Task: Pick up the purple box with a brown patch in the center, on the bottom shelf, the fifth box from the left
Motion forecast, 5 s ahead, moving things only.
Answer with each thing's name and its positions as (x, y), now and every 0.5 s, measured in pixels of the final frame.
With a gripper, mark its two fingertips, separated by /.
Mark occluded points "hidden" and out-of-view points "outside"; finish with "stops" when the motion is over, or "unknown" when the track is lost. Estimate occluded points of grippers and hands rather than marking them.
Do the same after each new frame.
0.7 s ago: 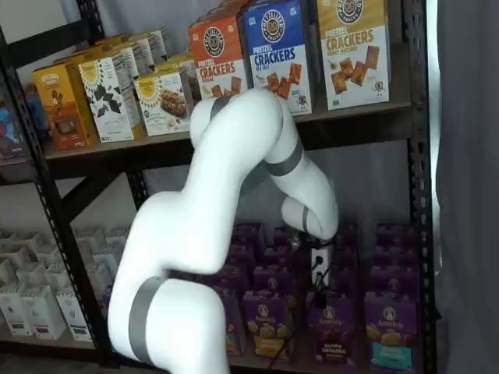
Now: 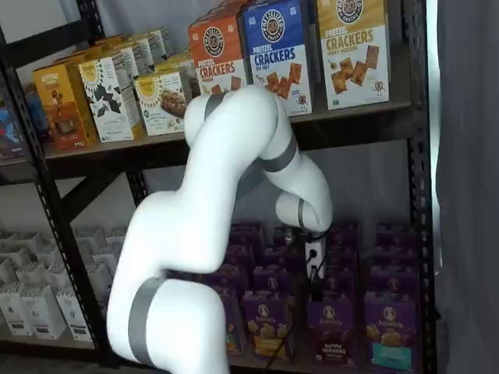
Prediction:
gripper: (316, 297)/(320, 273) (320, 304)/(323, 280) (321, 309)/(324, 285) (325, 314)/(327, 289) (328, 319)/(330, 294) (328, 319)/(330, 299) (329, 317)/(330, 303) (329, 316)/(330, 306) stops

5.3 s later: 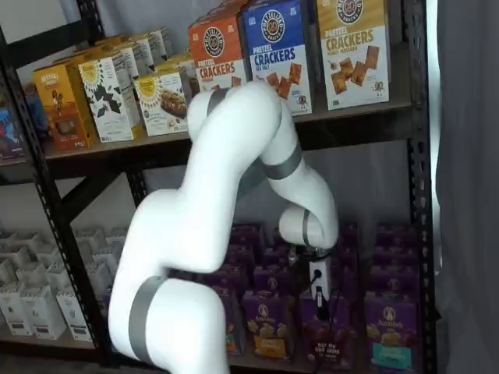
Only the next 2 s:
purple Annie's Bunny Grahams box with brown patch: (326, 331) (316, 330) (306, 327) (296, 316) (288, 306)
gripper: (324, 315)/(325, 307) (314, 311)/(316, 304) (304, 312)/(305, 304) (293, 304)/(294, 295) (283, 285)/(285, 277)

